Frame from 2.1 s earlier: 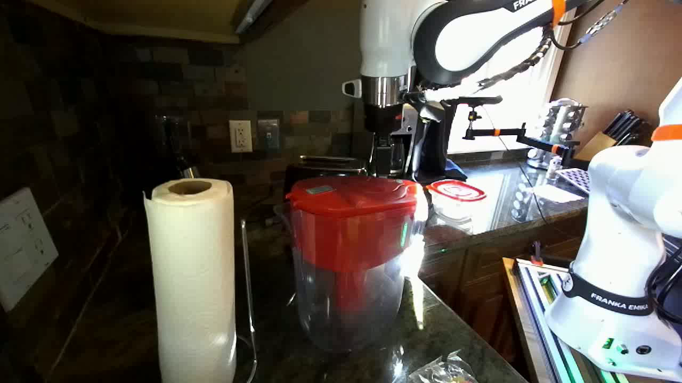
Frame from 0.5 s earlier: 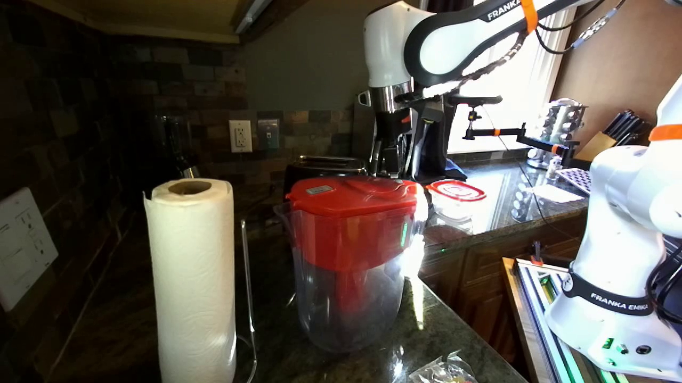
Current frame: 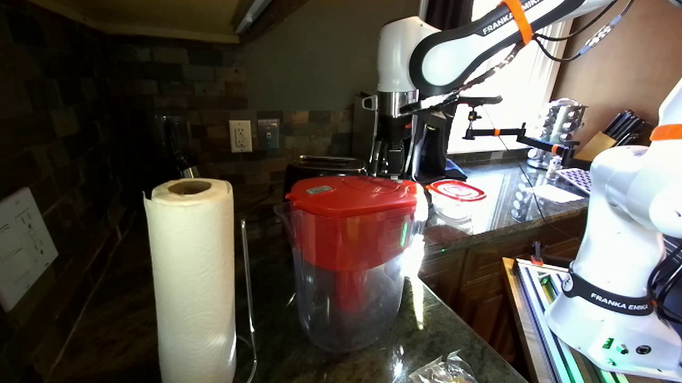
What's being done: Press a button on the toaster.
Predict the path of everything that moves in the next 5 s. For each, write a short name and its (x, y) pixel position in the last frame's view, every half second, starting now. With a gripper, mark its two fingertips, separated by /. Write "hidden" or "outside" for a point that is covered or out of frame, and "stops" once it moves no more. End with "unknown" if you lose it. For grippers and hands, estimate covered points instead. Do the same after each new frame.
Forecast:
gripper: (395, 172)/(394, 186) (394, 179)/(396, 192) (395, 188)/(397, 196) (390, 192)/(390, 192) (385, 190)/(385, 190) (382, 191)/(382, 191) stops

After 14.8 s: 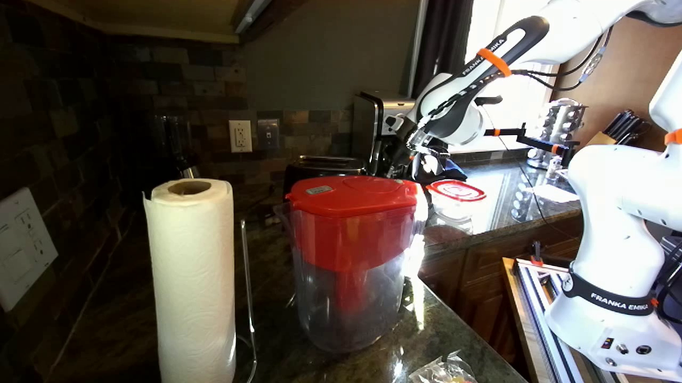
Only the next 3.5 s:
gripper: (369, 194)/(369, 195) (370, 196)/(370, 196) (377, 205)/(377, 205) (384, 204)/(384, 204) (396, 198)/(396, 200) (407, 189)/(407, 198) (410, 179)/(410, 191) (411, 170)/(412, 183)

